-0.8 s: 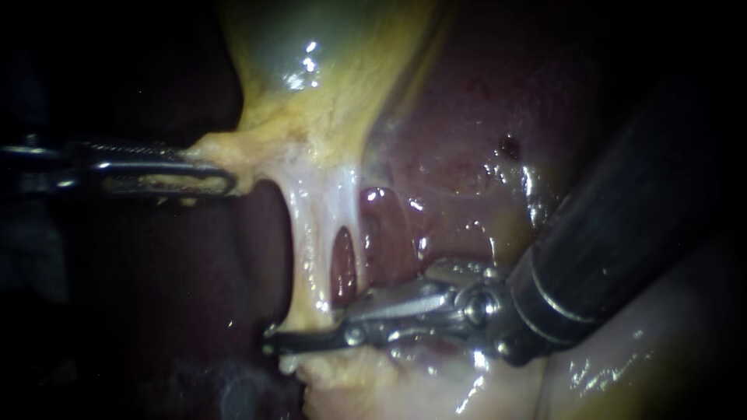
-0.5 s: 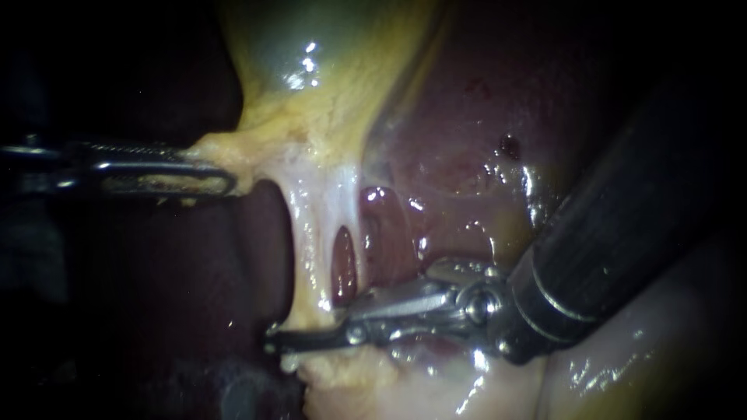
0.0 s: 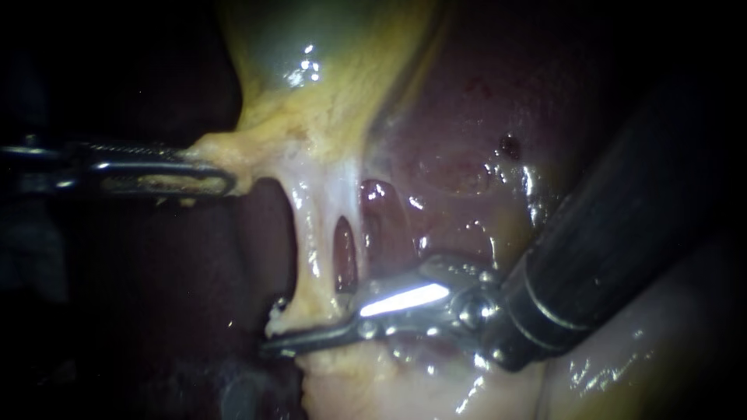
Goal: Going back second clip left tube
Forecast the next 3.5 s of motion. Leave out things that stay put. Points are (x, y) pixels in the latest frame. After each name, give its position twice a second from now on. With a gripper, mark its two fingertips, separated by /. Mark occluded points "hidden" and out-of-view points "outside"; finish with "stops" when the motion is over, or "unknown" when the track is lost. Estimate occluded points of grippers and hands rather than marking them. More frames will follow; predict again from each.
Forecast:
white surgical clip: (307, 323) (310, 319) (312, 316) (312, 316) (313, 316) (318, 316) (324, 315) (328, 315)
yellow-green gallbladder with tubes: (324, 104) (324, 104) (323, 104) (323, 104) (326, 104) (334, 104) (341, 104) (345, 104)
left gripper: (236, 183)/(226, 168) (234, 183)/(225, 168) (233, 183)/(224, 168) (232, 183)/(223, 168) (237, 183)/(228, 168) (257, 181)/(247, 166) (287, 182)/(276, 167) (305, 183)/(294, 168)
right gripper: (261, 348)/(277, 308) (269, 329)/(286, 274) (318, 311)/(329, 242) (404, 285)/(404, 208) (449, 268)/(446, 189) (453, 275)/(451, 195) stops

